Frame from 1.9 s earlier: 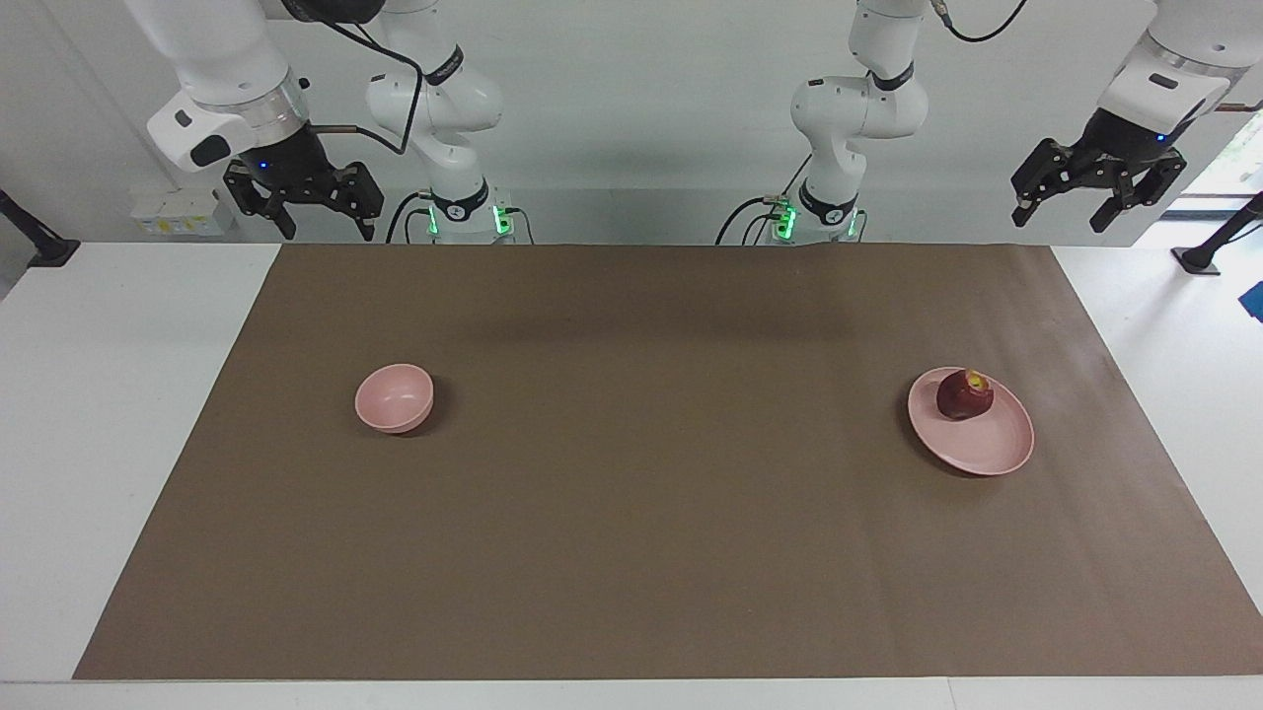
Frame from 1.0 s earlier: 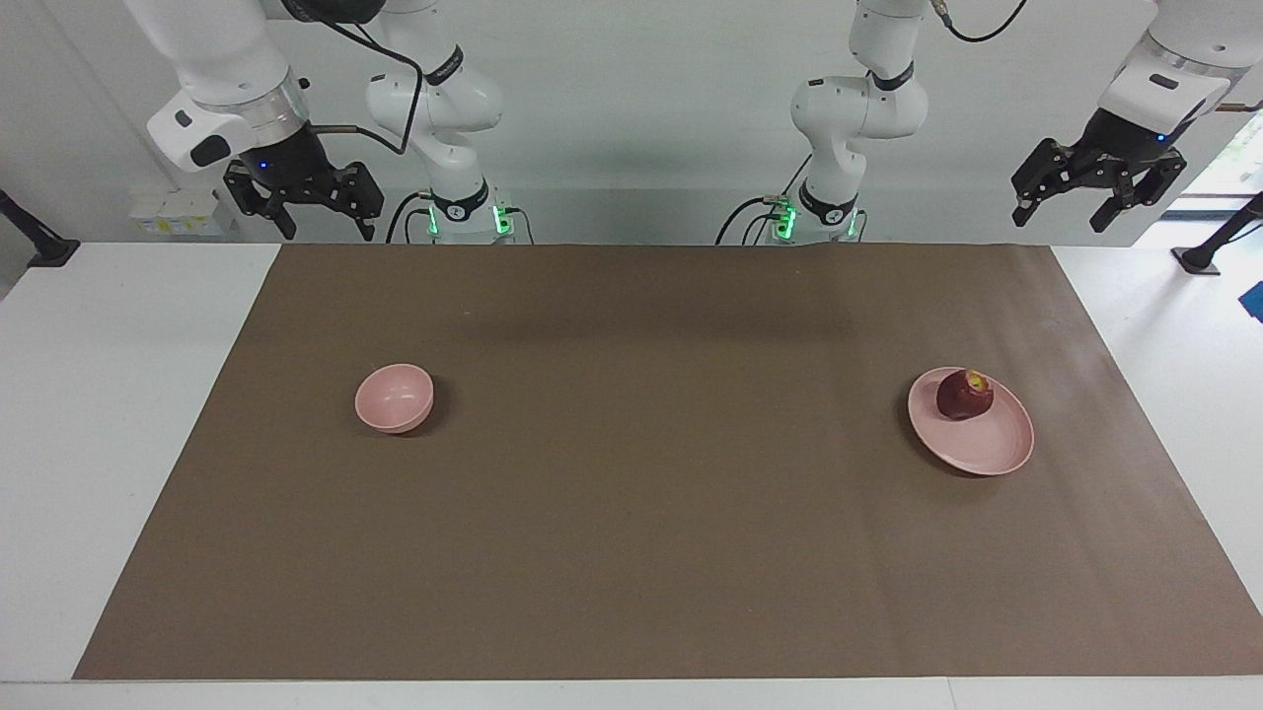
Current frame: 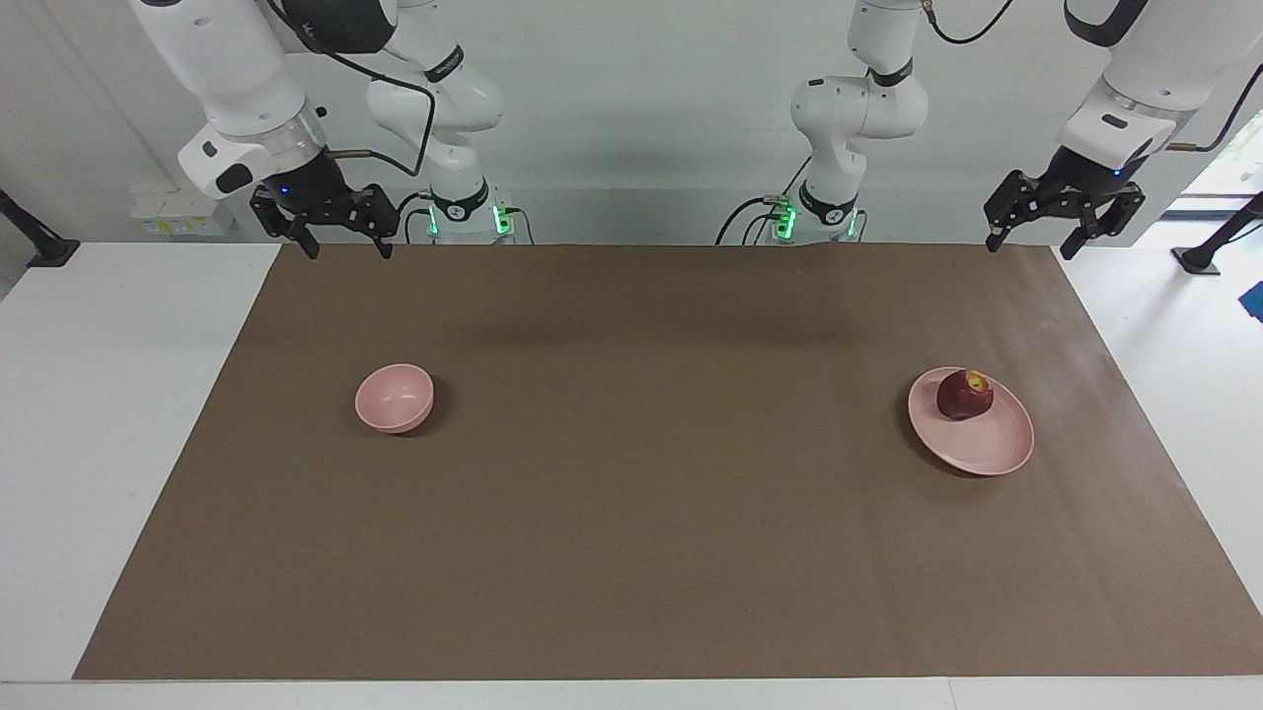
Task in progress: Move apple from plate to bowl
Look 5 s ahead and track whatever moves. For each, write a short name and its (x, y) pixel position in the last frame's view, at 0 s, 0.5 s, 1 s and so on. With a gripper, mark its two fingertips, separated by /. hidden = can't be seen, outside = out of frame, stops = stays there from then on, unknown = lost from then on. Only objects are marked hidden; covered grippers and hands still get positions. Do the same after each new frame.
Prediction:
dark red apple: (965, 394) (965, 394) (965, 394) (965, 394) (964, 390) (914, 368) (847, 347) (799, 318) (774, 303) (758, 293) (752, 290)
robot's left gripper: (994, 249)/(1063, 255) (980, 318)/(1045, 328) (951, 377)/(1006, 387) (946, 390)/(999, 399) (951, 392)/(991, 399) (907, 355)/(940, 364) (840, 341)/(863, 355) (795, 308)/(812, 326) (764, 296)/(780, 315) (744, 286)/(760, 304) (750, 273)/(769, 298)
robot's right gripper: (321, 255)/(387, 254) (381, 294)/(435, 300) (452, 302)/(499, 314) (507, 315)/(548, 328) (561, 305)/(596, 327) (608, 295)/(636, 324) (678, 280)/(694, 319) (727, 285)/(723, 333) (757, 272)/(754, 319) (762, 278)/(761, 316) (763, 280)/(763, 315)

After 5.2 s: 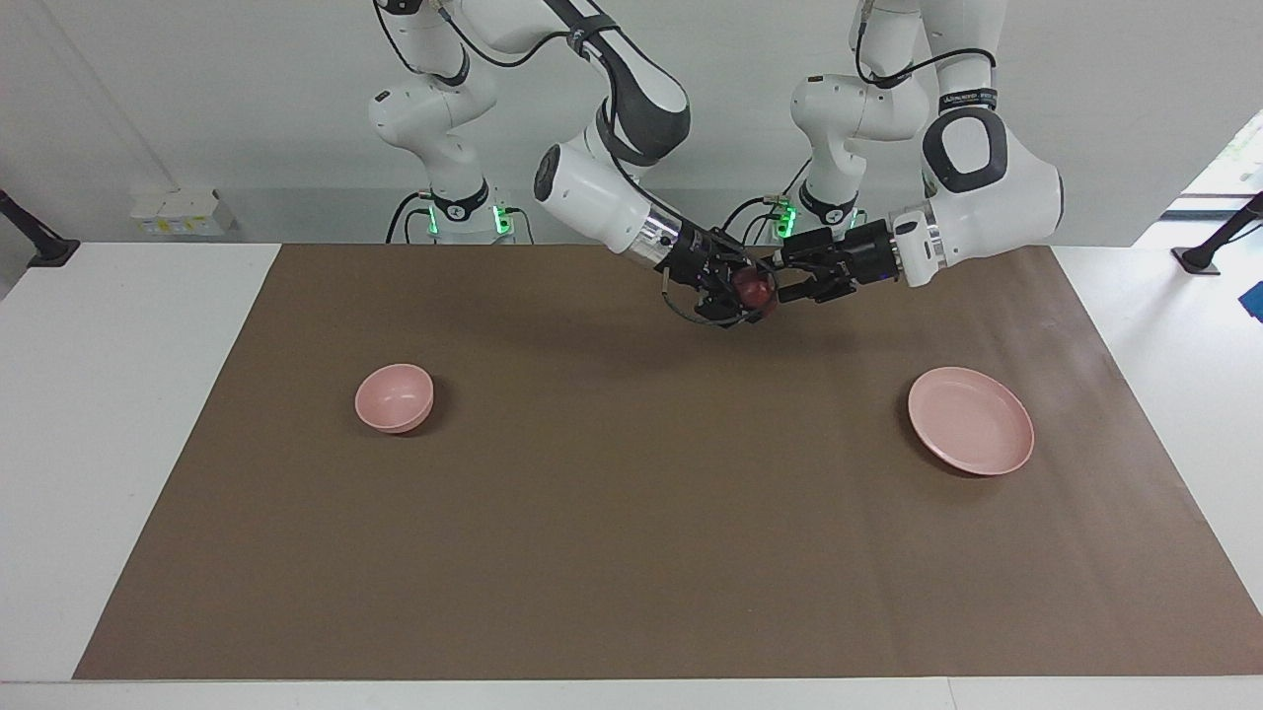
dark red apple: (750, 290) (726, 307) (658, 343) (575, 378) (492, 385) (407, 387) (393, 397) stops
robot's left gripper: (760, 271)/(780, 297) (810, 297)/(857, 315) (881, 318)/(938, 329) (957, 240)/(1031, 250) (986, 217)/(1059, 224) (1001, 202)/(1073, 208) stops
robot's right gripper: (761, 282)/(760, 317) (737, 300)/(740, 332) (658, 342)/(681, 359) (569, 380)/(604, 385) (465, 400)/(506, 395) (397, 394)/(438, 386) (380, 400)/(421, 395) (340, 384)/(398, 376) (270, 338)/(340, 337) (298, 277)/(367, 282) (291, 250)/(361, 255)

